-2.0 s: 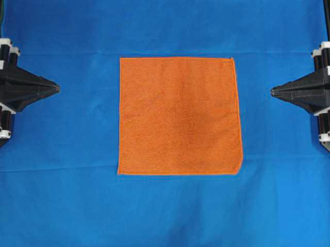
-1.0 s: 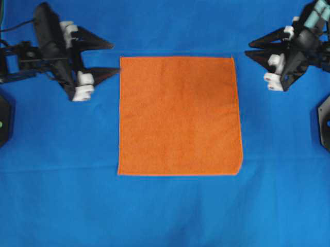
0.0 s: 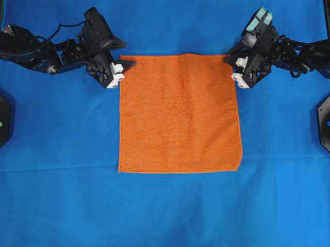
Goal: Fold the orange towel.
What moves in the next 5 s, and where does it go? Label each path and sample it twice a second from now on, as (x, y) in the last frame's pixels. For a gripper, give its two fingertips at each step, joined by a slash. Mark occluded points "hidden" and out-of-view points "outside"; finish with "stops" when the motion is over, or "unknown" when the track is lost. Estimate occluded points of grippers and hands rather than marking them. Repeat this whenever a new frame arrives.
orange towel: (179, 114) (179, 111) (178, 110) (178, 115) (178, 128) (178, 136) (178, 139) stops
robot's left gripper: (126, 46)/(136, 65) (132, 58)/(133, 60) (129, 51)/(130, 53) (131, 60)/(131, 62) (129, 109)/(129, 111) (126, 147)/(126, 149) (125, 151)/(125, 154) (125, 143)/(122, 169) (124, 111)/(123, 136) (122, 99)/(124, 123) (121, 102)/(122, 125)
robot's right gripper: (225, 66)/(235, 50) (228, 62)/(233, 55) (230, 55)/(235, 48) (235, 61)/(240, 54) (237, 106)/(240, 98) (238, 147)/(240, 138) (235, 161)/(236, 152) (233, 173)/(236, 145) (232, 130)/(239, 102) (230, 116)/(240, 90) (230, 125)/(239, 100)

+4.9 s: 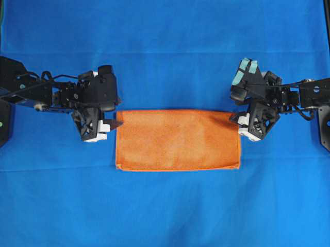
orange towel: (178, 140) (177, 138) (176, 135) (177, 117) (180, 106) (195, 96) (195, 93) (221, 99) (218, 102) (197, 109) (193, 109)
robot's left gripper: (121, 102)/(122, 125) (120, 113)/(120, 116) (120, 113)/(120, 116) (119, 104)/(119, 108) (123, 106)/(123, 109) (164, 144)/(164, 148) (197, 154)/(196, 158) (241, 160)/(240, 164) (211, 159)/(210, 163) (177, 159)/(176, 163) (179, 149)/(177, 164)
robot's right gripper: (229, 125)/(238, 100) (232, 116)/(235, 108) (230, 114)/(233, 106) (239, 100)/(242, 91) (243, 88)/(246, 79) (219, 36)/(224, 26) (191, 23)/(195, 13) (225, 28)/(230, 18) (201, 38)/(205, 29) (180, 49)/(183, 39) (177, 54)/(180, 44)

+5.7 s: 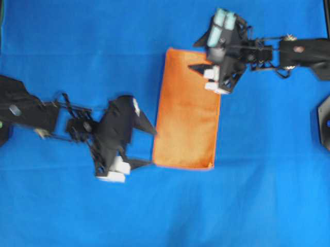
orange towel: (188, 109) (188, 109) (188, 109) (188, 109) (188, 109) (188, 108) (186, 104) (186, 103) (186, 93) (186, 96) (185, 114)
robot's left gripper: (159, 133)/(154, 164) (115, 87)/(114, 119) (97, 81)/(98, 112) (132, 62)/(136, 93) (163, 34)/(172, 59) (169, 38)/(178, 59) (172, 48)/(172, 51) (167, 49)/(168, 52) (167, 34)/(168, 37) (165, 46)/(166, 49) (163, 98)/(163, 101)
robot's right gripper: (188, 73)/(195, 41) (231, 107)/(235, 74) (244, 116)/(245, 82) (233, 72)/(244, 42) (217, 61)/(231, 37) (214, 68)/(227, 46) (214, 63)/(218, 56) (212, 54)/(216, 46) (211, 43)/(215, 34) (214, 50)/(218, 41) (219, 100)/(222, 90)

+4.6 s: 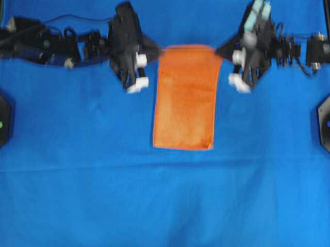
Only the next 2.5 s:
orange towel: (186, 98) (185, 115) (185, 117) stops
robot's left gripper: (164, 52)/(165, 55) (162, 103)/(163, 106) (158, 128)/(157, 131) (159, 122)/(158, 138) (142, 112)/(139, 141) (87, 92)/(83, 125)
robot's right gripper: (214, 58)/(218, 48) (219, 105)/(222, 95) (212, 130)/(213, 121) (205, 147)/(210, 119) (215, 134)/(221, 103) (258, 116)/(262, 81)

